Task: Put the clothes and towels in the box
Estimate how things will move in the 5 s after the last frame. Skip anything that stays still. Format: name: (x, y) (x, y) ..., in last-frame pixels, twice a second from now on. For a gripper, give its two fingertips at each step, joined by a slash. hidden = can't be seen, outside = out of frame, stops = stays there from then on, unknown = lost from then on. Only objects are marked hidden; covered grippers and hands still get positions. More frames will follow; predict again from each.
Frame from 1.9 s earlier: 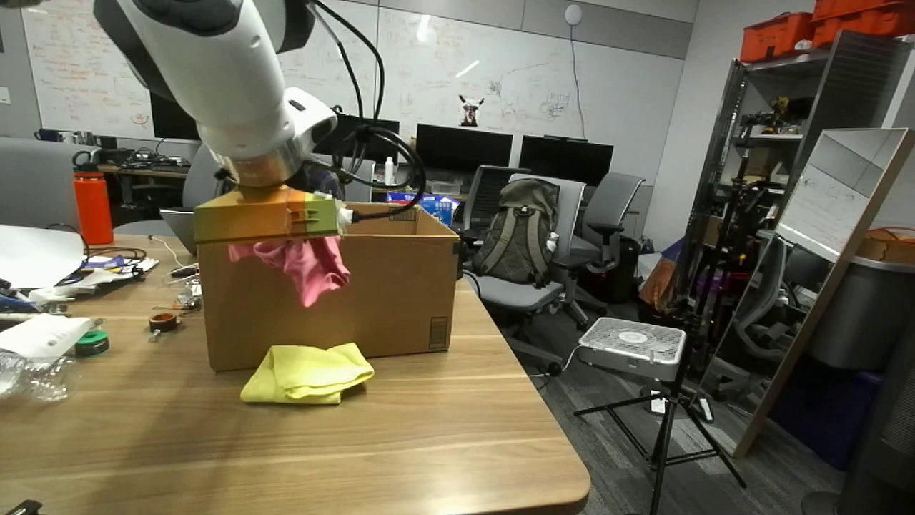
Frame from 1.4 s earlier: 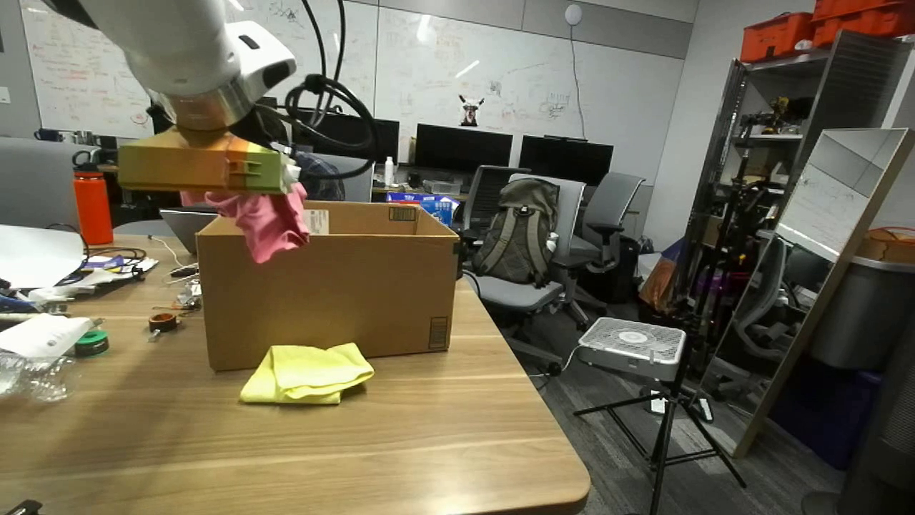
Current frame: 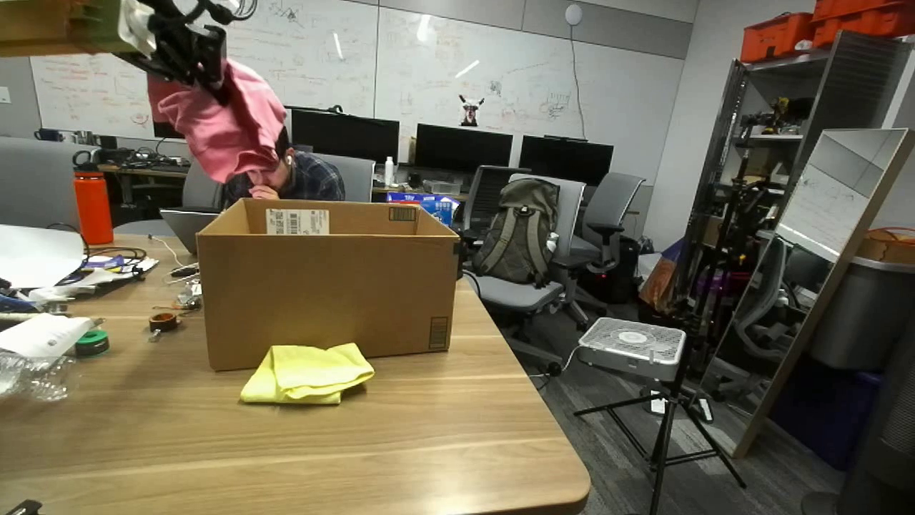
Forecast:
pink cloth: (223, 120) (216, 109) (198, 113) (180, 118) (171, 108) (200, 103) (247, 94) hidden hidden hidden hidden
gripper: (225, 100)/(217, 100) (214, 85)/(207, 87) (215, 117)/(209, 120) (179, 108)/(173, 108) (171, 90)/(165, 88) (196, 91)/(190, 89) (250, 86)/(246, 84) (274, 85)/(254, 74) (287, 103)/(257, 91) (322, 107)/(290, 99) (355, 107)/(315, 103)

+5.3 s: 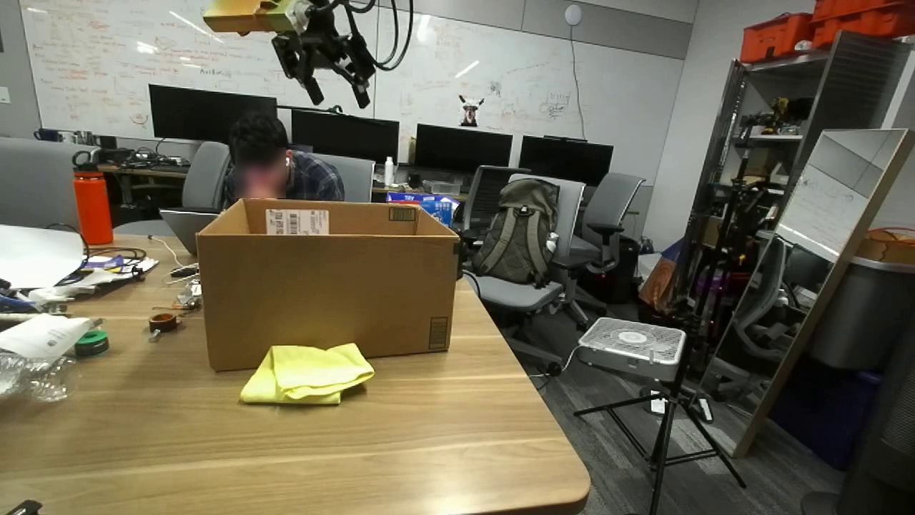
gripper: (365, 106)/(322, 104) (385, 119)/(336, 120) (385, 139)/(333, 141) (377, 172)/(323, 175) (371, 207)/(314, 212) (360, 236)/(303, 240) (357, 254)/(300, 256) (357, 272)/(301, 275) (359, 296)/(305, 301) (353, 312)/(299, 318) (343, 332)/(287, 337)

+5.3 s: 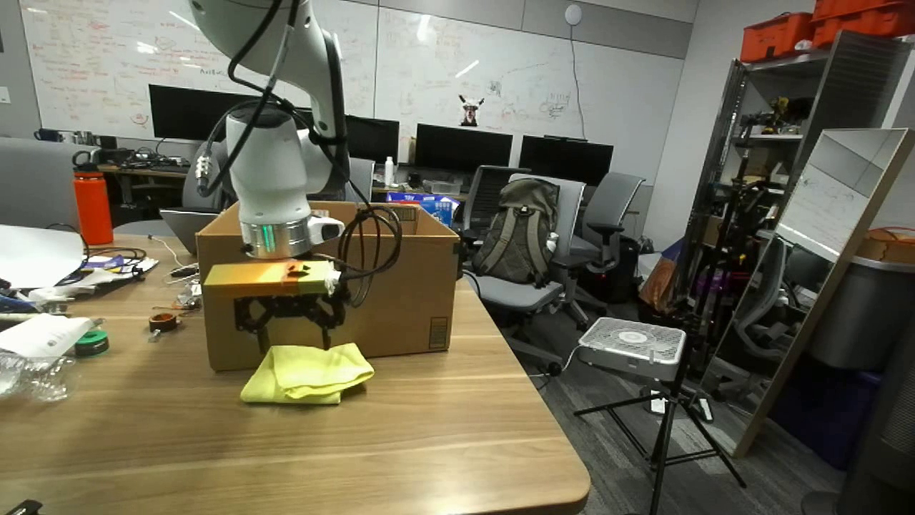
yellow towel: (306, 373) (306, 373) (306, 373) (306, 373) (306, 373) (306, 374) (310, 373) (322, 370) (340, 363) (354, 357) (372, 338)
gripper: (326, 347)/(269, 351) (294, 363)/(234, 364) (290, 362)/(232, 361) (301, 358)/(246, 359) (316, 364)/(263, 370) (320, 377)/(266, 384) (320, 382)/(268, 388) (334, 373)/(285, 379) (349, 366)/(314, 372) (350, 364)/(339, 366) (370, 340)/(361, 342)

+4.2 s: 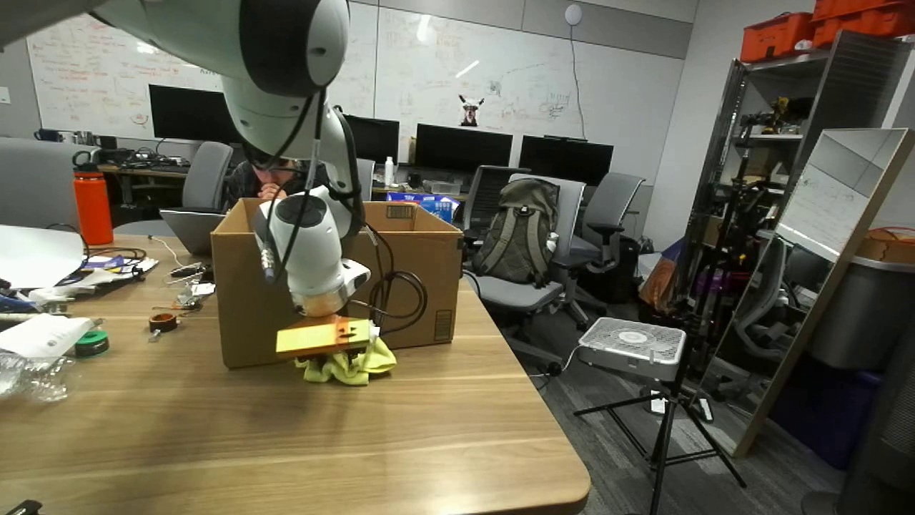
yellow towel: (346, 360) (359, 355) (380, 326) (384, 293) (347, 260) (288, 233) (253, 206) (288, 171) (303, 161) (296, 175) hidden
gripper: (350, 365)/(325, 369) (357, 359)/(348, 360) (378, 326)/(369, 328) (381, 292)/(371, 295) (342, 260)/(332, 261) (281, 232)/(269, 232) (241, 199)/(230, 196) (281, 153)/(272, 148) (294, 145)/(285, 141) (278, 180)/(246, 168) (304, 179)/(261, 166)

